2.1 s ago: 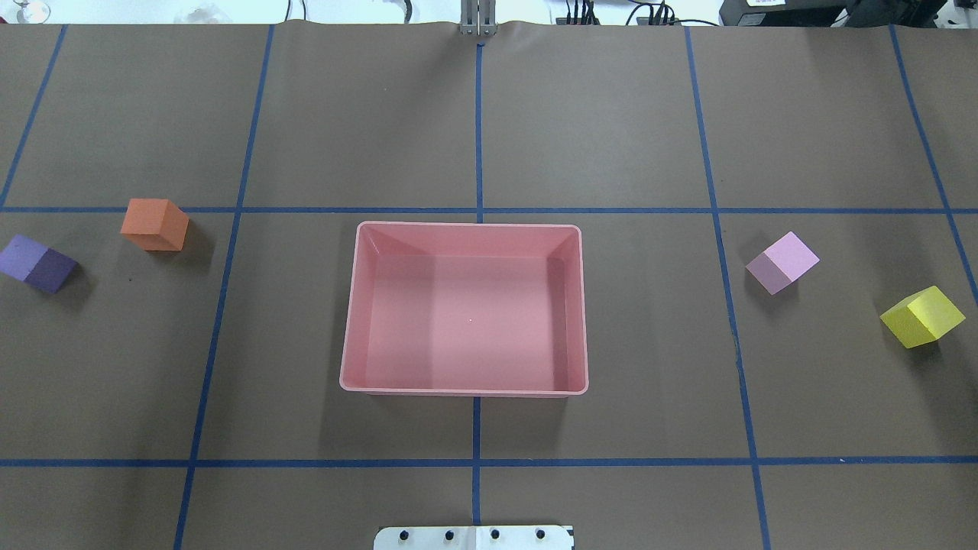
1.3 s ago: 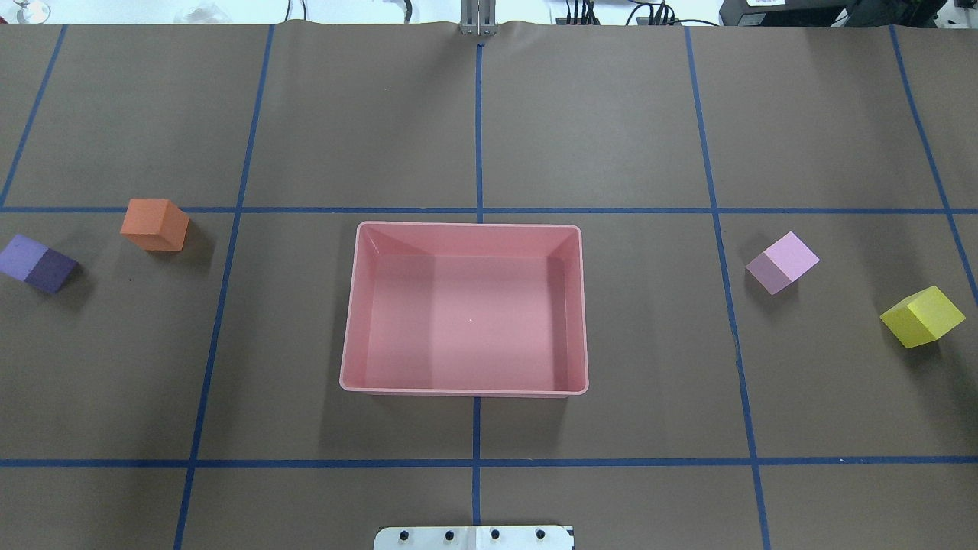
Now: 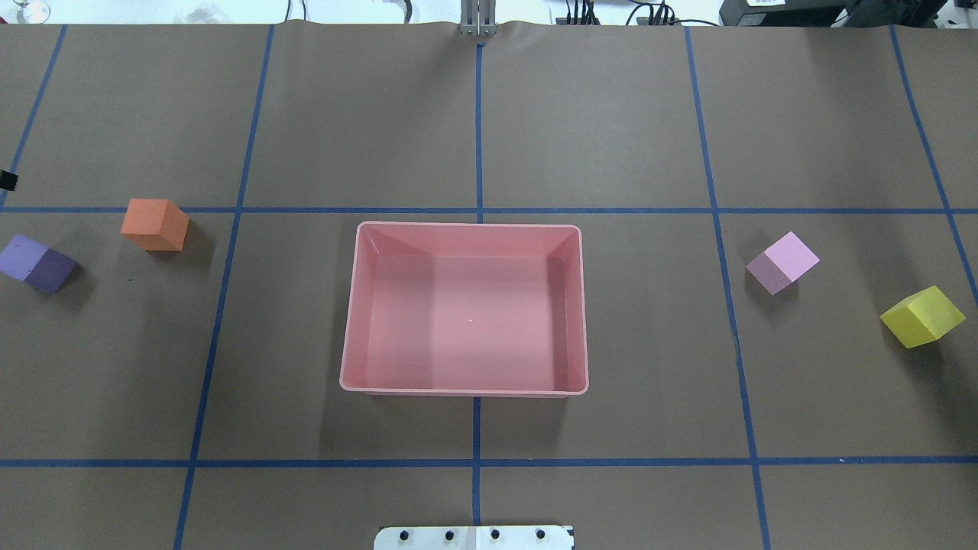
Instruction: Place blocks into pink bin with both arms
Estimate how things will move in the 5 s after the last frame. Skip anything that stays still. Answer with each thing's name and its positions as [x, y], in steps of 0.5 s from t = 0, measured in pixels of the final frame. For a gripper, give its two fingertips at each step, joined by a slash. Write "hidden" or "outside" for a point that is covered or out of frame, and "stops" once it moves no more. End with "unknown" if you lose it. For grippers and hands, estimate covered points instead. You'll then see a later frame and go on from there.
orange block: [156, 225] [156, 225] [156, 225] [160, 226] [166, 223] [185, 214] [258, 191] [389, 253] [401, 272] [406, 288] [410, 304]
robot's left gripper: outside/[13, 184] [92, 200]/[145, 205] [129, 204]/[181, 210] [136, 216]/[188, 223] [143, 222]/[189, 228] [168, 211]/[202, 216] [244, 184]/[285, 186] [374, 245]/[417, 243] [379, 267]/[447, 269] [216, 187]/[280, 210] [104, 154]/[166, 183]
robot's right gripper: outside outside outside outside outside outside outside [928, 171]/outside [852, 189]/[900, 176] [800, 220]/[847, 199] [772, 248]/[817, 225]

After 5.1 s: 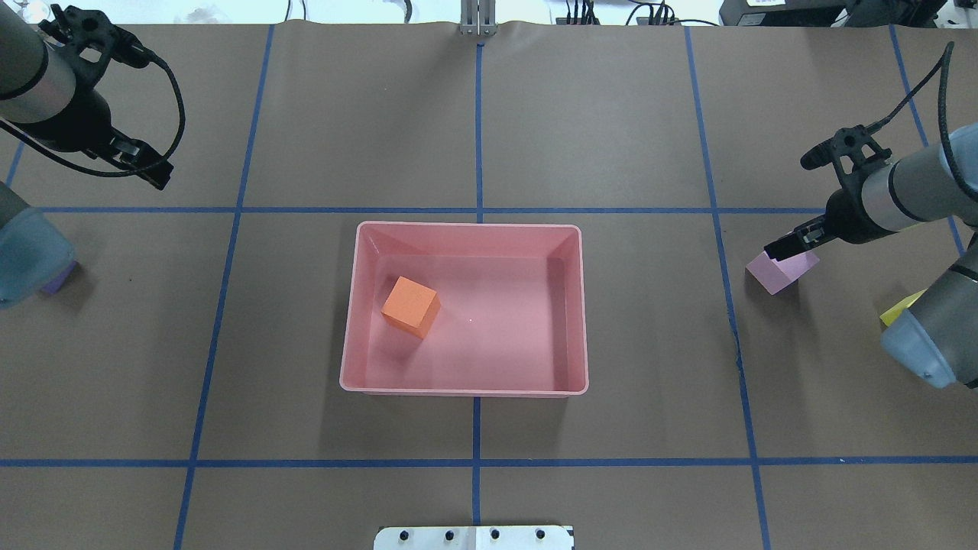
light pink block: [782, 263] [769, 255] [755, 247] [741, 239] [691, 223] [619, 231] [538, 267] [514, 290] [529, 293] stops
robot's left gripper: [102, 154]/[164, 183] [101, 154]/[163, 183] [101, 153]/[163, 182] [86, 150]/[151, 177] outside/[52, 171] outside/[15, 200] outside/[11, 217] outside/[11, 223] outside/[20, 226] outside/[43, 243] [7, 245]/[49, 267]
robot's right gripper: [769, 252]/[815, 229] [762, 273]/[806, 250] [752, 278]/[788, 257] [722, 252]/[753, 240] [670, 217]/[708, 213] [594, 219]/[637, 223] [512, 259]/[555, 268] [471, 280]/[531, 292] [486, 256]/[554, 264] [544, 217]/[613, 220] [590, 199]/[658, 198]

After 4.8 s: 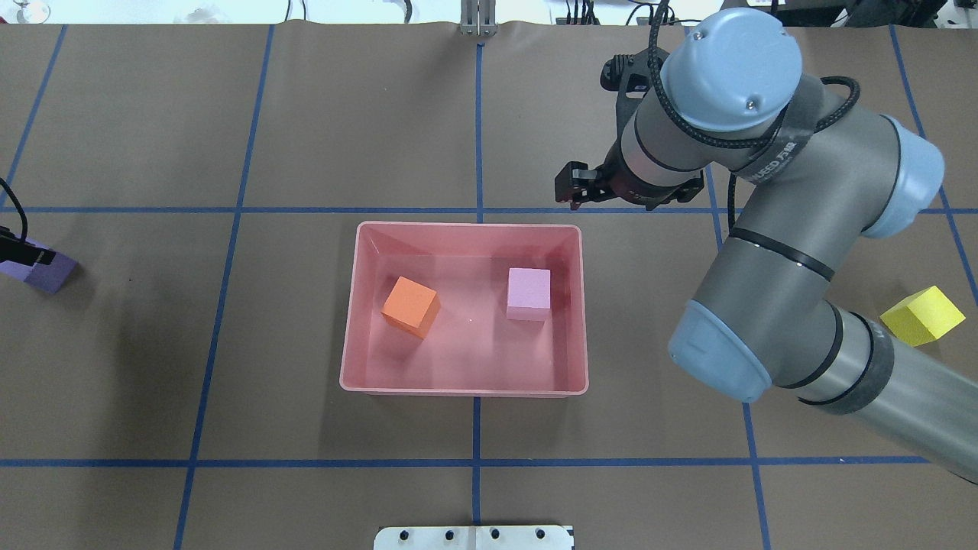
purple block: [37, 264] [37, 264] [43, 262] [72, 244] [140, 184] [290, 195] [442, 269] [489, 324] stops
robot's left gripper: [8, 235]/[50, 258] [9, 255]/[51, 278] [23, 262]/[58, 280] [55, 249]/[83, 261] [124, 189]/[158, 193] [267, 193]/[306, 190] [421, 267]/[466, 266] [433, 301]/[501, 309] [328, 255]/[392, 276] [290, 230]/[353, 252] [288, 229]/[350, 250]
robot's right gripper: [573, 204]/[642, 205] [607, 196]/[674, 193] [655, 184]/[721, 173] [741, 166]/[804, 149] [830, 187]/[888, 167] [898, 236]/[954, 214] [926, 270]/[976, 248] [928, 279]/[974, 255] [916, 288]/[960, 264] [909, 308]/[951, 285] [907, 325]/[948, 301]

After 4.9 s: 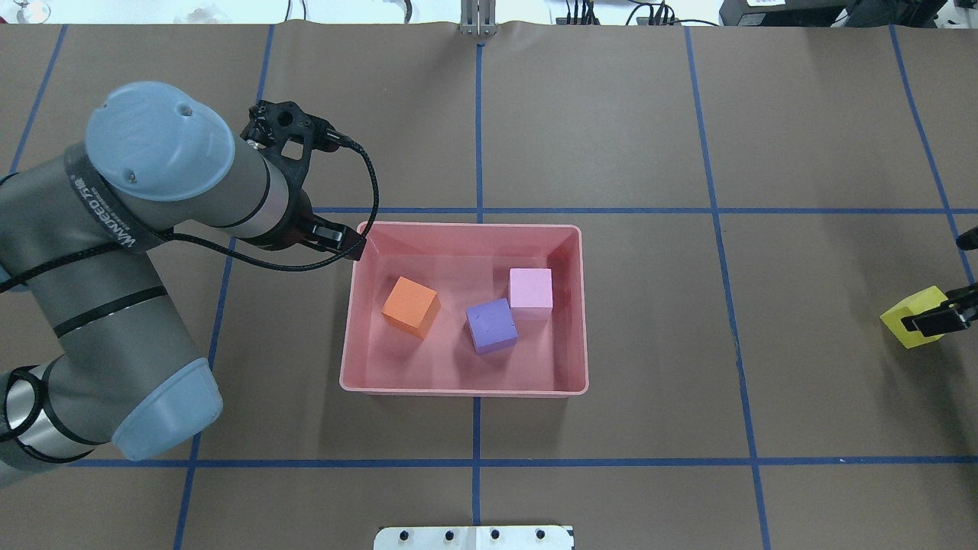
yellow block: [921, 316] [891, 295] [861, 273] [806, 233] [716, 213] [600, 234] [513, 268] [476, 278] stops
robot's left gripper: [288, 229]/[351, 250] [287, 229]/[350, 250] [220, 192]/[282, 216] [34, 128]/[96, 161] outside outside outside outside outside outside outside
robot's right gripper: [907, 324]/[949, 299] [902, 329]/[940, 305] [857, 289]/[887, 276] [787, 233]/[820, 225] [705, 205]/[745, 203] [581, 210]/[626, 215] [476, 251]/[522, 259] [439, 250]/[509, 261] [477, 201]/[547, 210] [637, 125]/[705, 123] [827, 105]/[892, 93]

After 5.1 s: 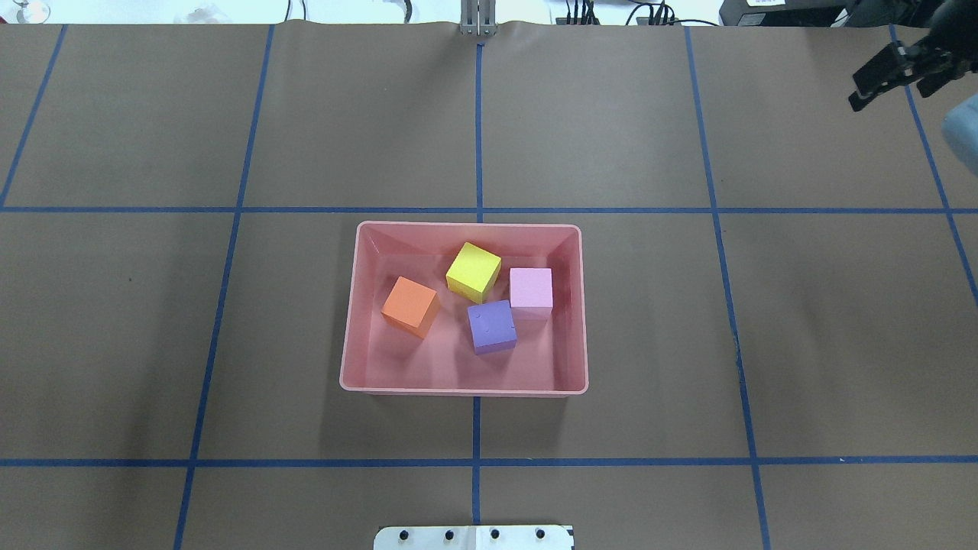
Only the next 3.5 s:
robot's right gripper: [856, 108]/[919, 94] outside outside outside outside stops

